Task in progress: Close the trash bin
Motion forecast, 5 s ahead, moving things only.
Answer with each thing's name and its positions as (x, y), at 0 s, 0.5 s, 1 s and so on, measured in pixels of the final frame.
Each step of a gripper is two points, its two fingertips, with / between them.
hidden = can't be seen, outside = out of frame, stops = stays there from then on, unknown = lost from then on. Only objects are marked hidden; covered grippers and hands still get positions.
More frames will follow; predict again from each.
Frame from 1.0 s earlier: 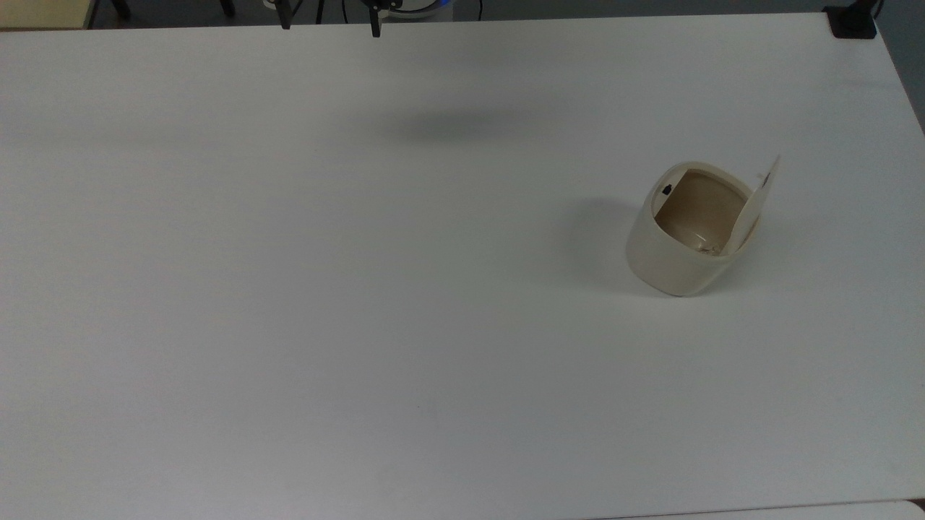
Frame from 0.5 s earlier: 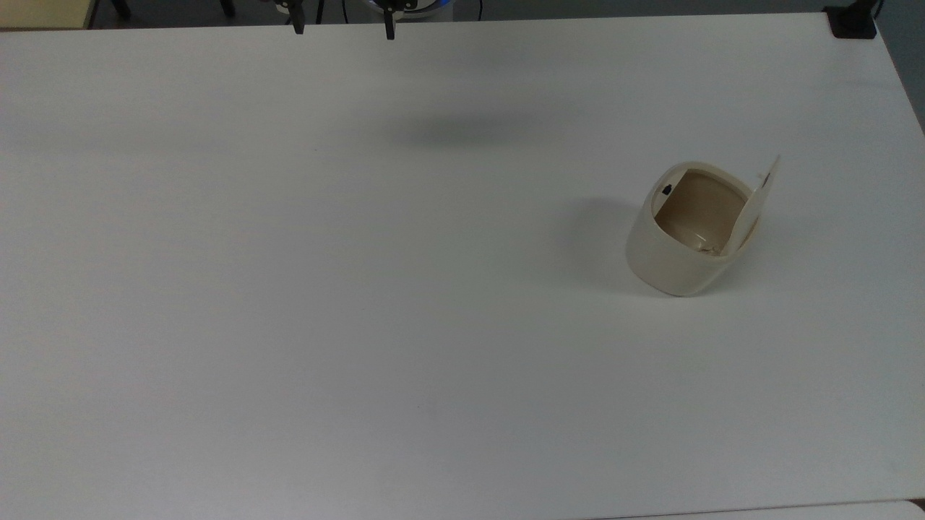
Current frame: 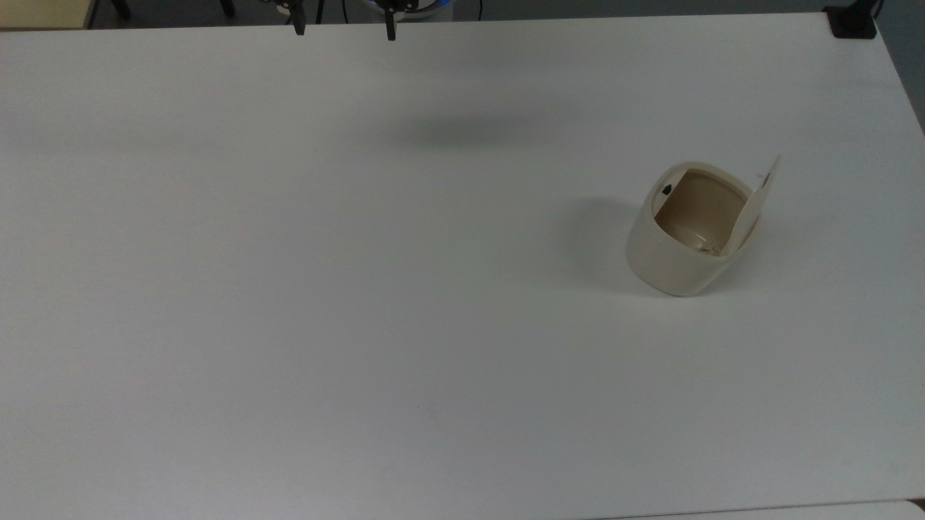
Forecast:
beige trash bin lid: (752, 207) (752, 207) (752, 207) (752, 207) (752, 207) (752, 207) (752, 207) (752, 207) (752, 207) (747, 206) (725, 207)
gripper: (306, 28)/(389, 33) (286, 27)/(369, 33) (267, 35)/(349, 29) (284, 40)/(352, 15) (405, 56)/(444, 18) (533, 119)/(556, 92) (676, 141)/(677, 140) (761, 157)/(762, 157) (811, 170)/(812, 169) (778, 190)/(778, 190) (716, 184)/(717, 183)

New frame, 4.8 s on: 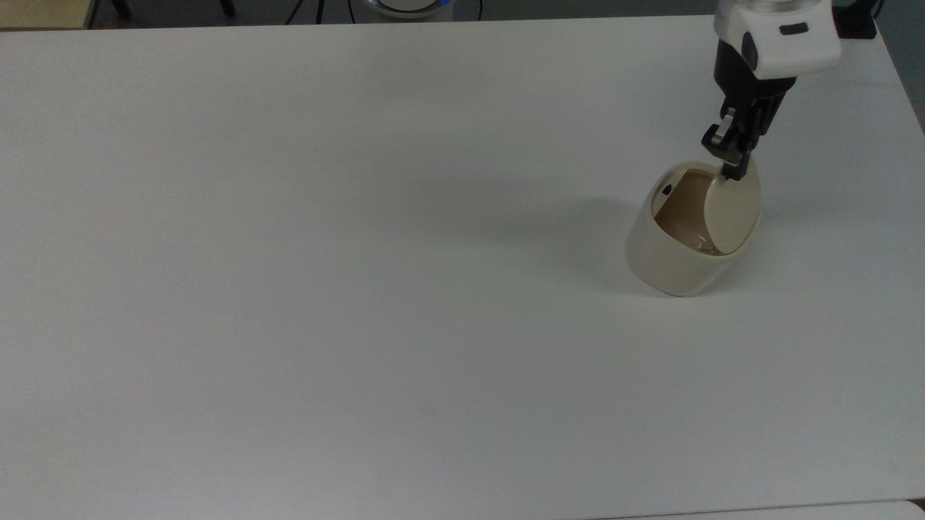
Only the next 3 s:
beige trash bin lid: (733, 205) (707, 211) stops
gripper: (735, 178)/(736, 177) (691, 195)/(691, 195) (685, 198)/(686, 198) (644, 169)/(645, 169) (463, 119)/(480, 112) (323, 102)/(400, 98) (295, 80)/(372, 81)

